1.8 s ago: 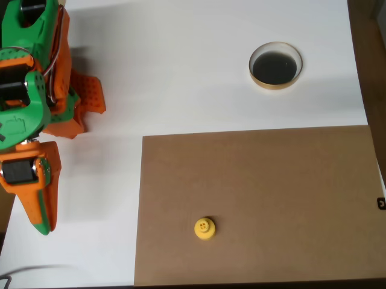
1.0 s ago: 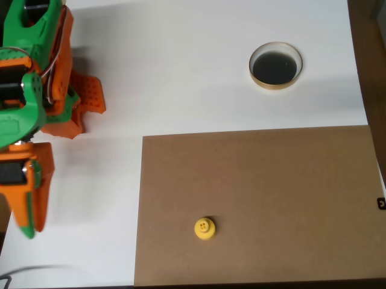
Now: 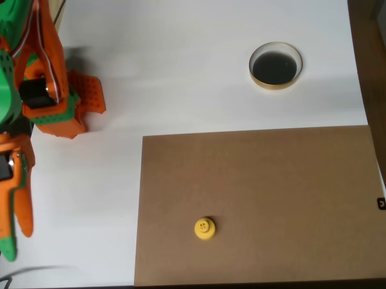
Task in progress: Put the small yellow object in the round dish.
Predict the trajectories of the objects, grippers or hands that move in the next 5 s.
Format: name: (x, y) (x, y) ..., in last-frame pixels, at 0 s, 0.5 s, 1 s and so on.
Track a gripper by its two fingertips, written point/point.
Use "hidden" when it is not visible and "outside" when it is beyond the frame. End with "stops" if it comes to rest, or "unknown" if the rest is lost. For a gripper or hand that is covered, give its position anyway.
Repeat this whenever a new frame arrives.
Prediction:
small yellow peg: (205, 229) (205, 229) (205, 229) (205, 229) (205, 229) hidden hidden hidden (214, 208) (233, 150) (244, 96)
gripper: (28, 241)/(16, 261) (89, 237)/(95, 261) (143, 231)/(163, 256) (174, 224)/(200, 248) (190, 221)/(216, 243) (194, 221)/(218, 242) (198, 221)/(212, 233) (198, 223)/(208, 231) (201, 209)/(213, 214) (224, 150)/(237, 151) (239, 95)/(251, 92)

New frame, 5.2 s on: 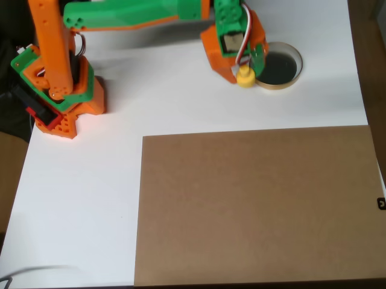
small yellow peg: (245, 76) (261, 42) (267, 48) (269, 51) (275, 55) stops
gripper: (237, 80)/(248, 75) (254, 49)/(265, 42) (260, 56)/(271, 50) (262, 58)/(272, 53) (262, 58)/(281, 49) (258, 64)/(285, 48) (216, 94)/(246, 77) (188, 159)/(220, 155) (135, 208)/(154, 223) (82, 223)/(79, 249) (63, 223)/(51, 249)

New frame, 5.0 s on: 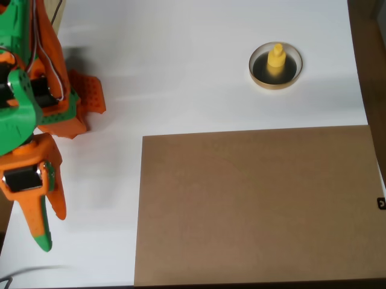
gripper: (63, 223)/(51, 248) (62, 218)/(50, 239) (61, 218)/(55, 228) (56, 217)/(56, 217) stops

